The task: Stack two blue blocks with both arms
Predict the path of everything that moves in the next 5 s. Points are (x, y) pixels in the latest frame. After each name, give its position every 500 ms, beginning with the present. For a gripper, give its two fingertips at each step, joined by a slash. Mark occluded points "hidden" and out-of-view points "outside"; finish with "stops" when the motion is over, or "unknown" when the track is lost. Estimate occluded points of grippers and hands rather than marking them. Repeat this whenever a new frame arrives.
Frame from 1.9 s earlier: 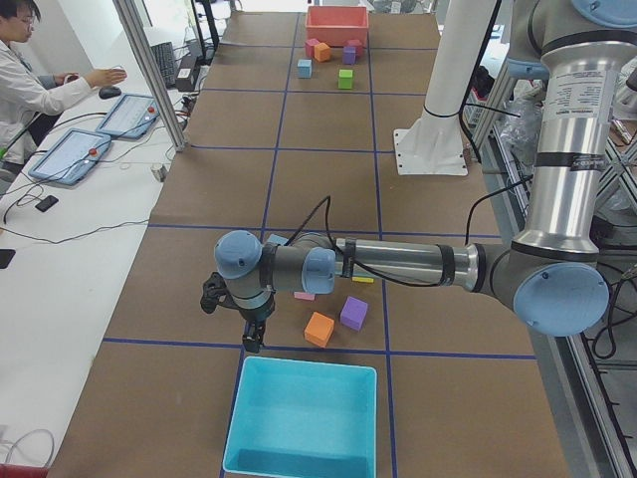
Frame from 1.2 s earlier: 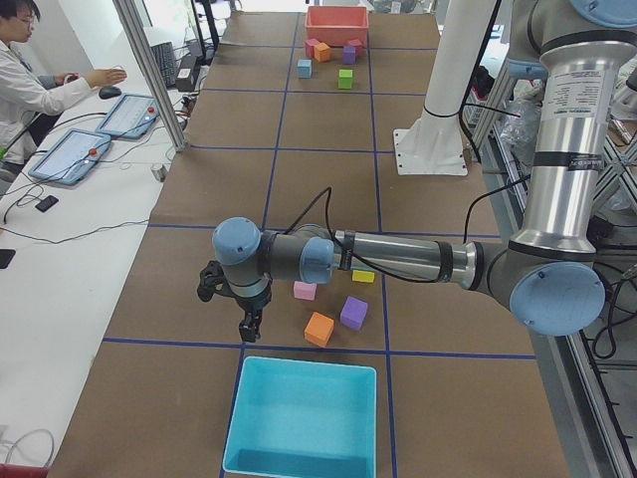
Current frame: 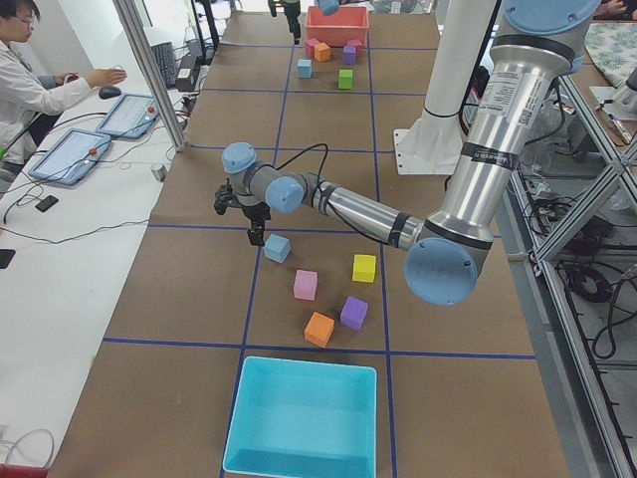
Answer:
light blue block: (277, 248) (277, 248) (277, 248) (277, 248) (277, 248) (277, 248) (277, 249) (278, 248) (279, 246) (279, 236) (274, 208)
light blue block: (305, 69) (305, 69) (305, 69) (305, 69) (305, 69) (302, 69) (299, 69) (296, 72) (290, 86) (287, 102) (291, 127)
left gripper: (255, 245)/(259, 237) (258, 247)/(262, 239) (261, 250)/(265, 241) (265, 252)/(269, 243) (268, 256)/(272, 246) (268, 257)/(274, 247) (268, 258)/(274, 248) (268, 257)/(275, 247) (270, 253)/(277, 244) (271, 242)/(278, 233) (268, 213)/(275, 205)
right gripper: (297, 44)/(297, 39) (299, 50)/(299, 45) (301, 56)/(301, 51) (304, 62)/(304, 57) (304, 68)/(304, 63) (302, 71)/(302, 65) (299, 73)/(299, 66) (295, 76)/(296, 69) (289, 88)/(290, 82) (286, 105)/(287, 97) (290, 130)/(291, 122)

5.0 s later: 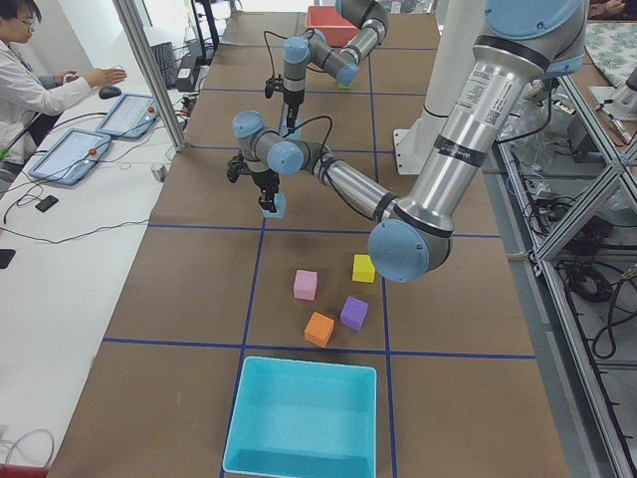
light blue block: (274, 205) (268, 180) (269, 166) (275, 153) (286, 138) (294, 130) (296, 132) (298, 132) hidden hidden hidden
light blue block: (292, 129) (299, 144) (300, 145) (300, 145) (300, 145) (300, 145) (300, 145) (300, 145) hidden hidden hidden
left gripper: (268, 210)/(275, 202) (265, 186)/(270, 178) (267, 172)/(270, 163) (274, 159)/(276, 150) (285, 144)/(286, 135) (293, 136)/(294, 127) (295, 138)/(296, 129) (287, 148)/(289, 139) (266, 170)/(269, 161) (246, 192)/(249, 182) (251, 244)/(256, 233)
right gripper: (291, 132)/(292, 124) (299, 147)/(299, 139) (294, 132)/(294, 124) (284, 114)/(285, 107) (272, 97)/(273, 90) (264, 86)/(265, 79) (264, 84)/(265, 77) (268, 73)/(269, 66) (276, 51)/(277, 45) (284, 29)/(285, 24) (298, 20)/(298, 15)

